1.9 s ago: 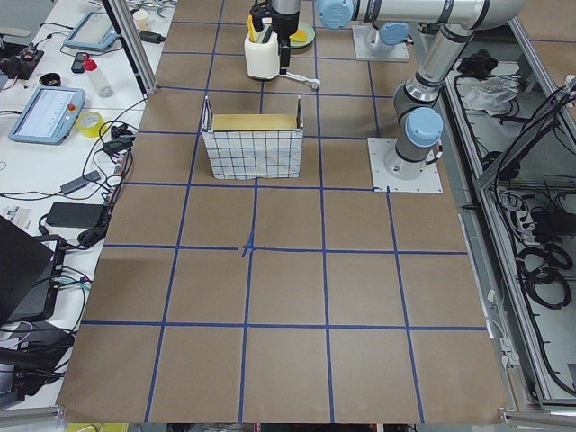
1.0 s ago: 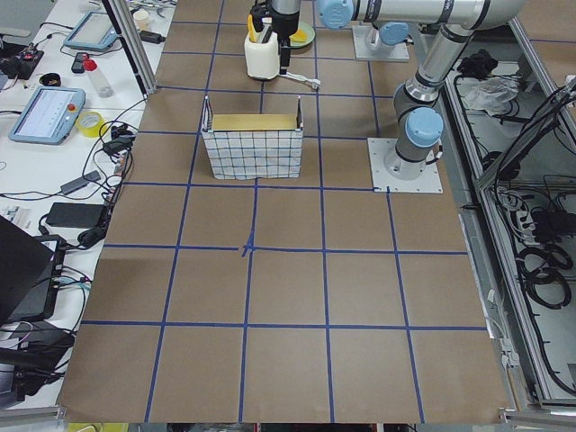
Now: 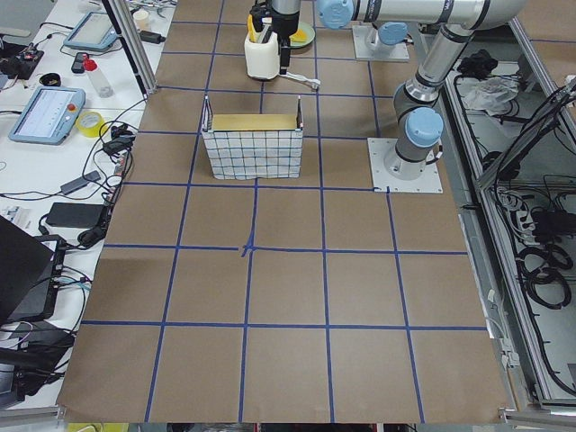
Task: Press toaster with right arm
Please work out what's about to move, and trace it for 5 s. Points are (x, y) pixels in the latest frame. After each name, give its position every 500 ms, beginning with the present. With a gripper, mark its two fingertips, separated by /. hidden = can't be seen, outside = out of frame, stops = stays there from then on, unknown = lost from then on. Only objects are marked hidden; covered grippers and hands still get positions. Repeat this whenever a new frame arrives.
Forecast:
robot's right gripper: outside outside outside outside (271, 2)/(271, 2) (270, 8)/(270, 8) (269, 13)/(269, 13) (268, 14)/(268, 14) (269, 16)/(269, 16) stops

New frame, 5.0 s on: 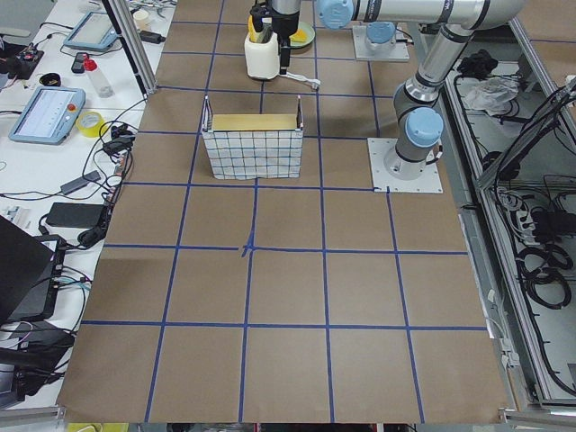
robot's right gripper: (272, 19)/(272, 19) (271, 18)/(271, 18) (272, 21)/(272, 21) (271, 25)/(271, 25) (271, 27)/(272, 27) (271, 28)/(271, 28) (267, 12)/(267, 12) outside outside outside outside

